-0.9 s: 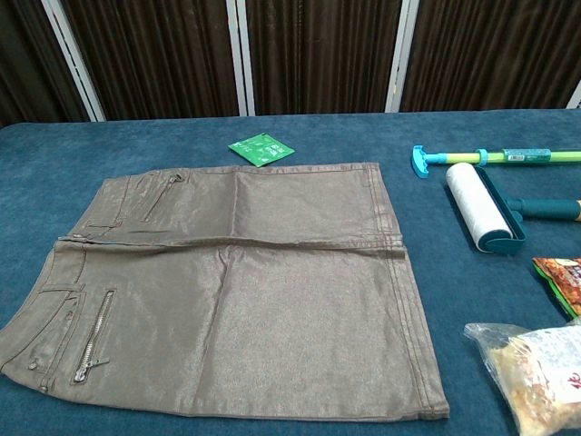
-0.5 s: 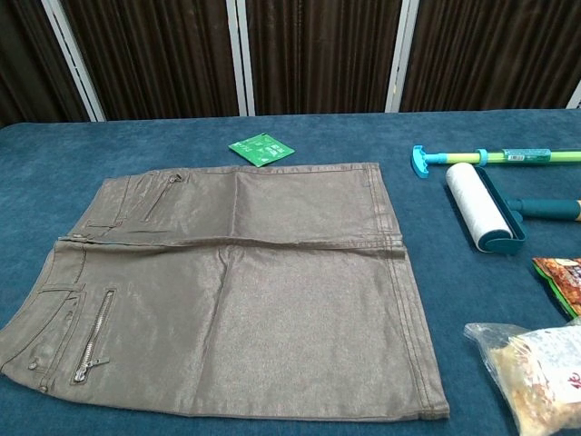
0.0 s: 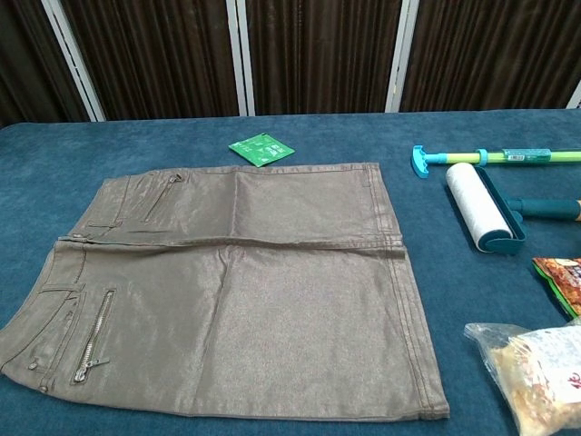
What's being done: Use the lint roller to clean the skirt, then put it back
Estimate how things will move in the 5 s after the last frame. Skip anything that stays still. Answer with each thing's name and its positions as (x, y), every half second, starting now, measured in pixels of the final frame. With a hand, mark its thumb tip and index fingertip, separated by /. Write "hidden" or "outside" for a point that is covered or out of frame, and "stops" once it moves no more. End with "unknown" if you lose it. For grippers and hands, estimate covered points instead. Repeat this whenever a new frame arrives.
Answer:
teal lint roller with white roll: (496, 208) (496, 208) (496, 208) (489, 200) (480, 179) (426, 183) (358, 249) (347, 288) (393, 263) (394, 264) (327, 324)
right robot hand: outside (563, 217)/(519, 169) (548, 225)/(506, 181) (537, 204)/(513, 178) (524, 177)/(507, 158) (471, 167)/(449, 150) (404, 208)/(374, 193) (390, 240)/(359, 228) (434, 224)/(408, 212) (436, 226)/(409, 214) (365, 270)/(331, 260)

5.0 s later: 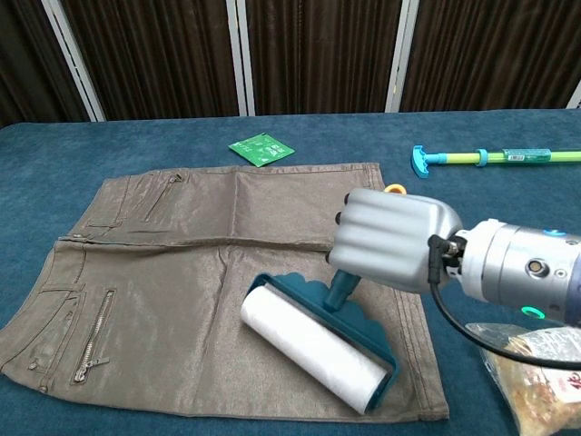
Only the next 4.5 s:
teal lint roller with white roll: (327, 324) (347, 296) (391, 258) (352, 293) (318, 324) (378, 275) (456, 220) (485, 208) (488, 213) (488, 213)
right robot hand: (365, 270)/(331, 260) (385, 249)/(354, 238) (431, 220)/(404, 208) (391, 246)/(360, 234) (356, 272)/(323, 260) (418, 236)/(391, 224) (503, 194)/(479, 179) (536, 189)/(506, 171) (556, 120)/(517, 113) outside

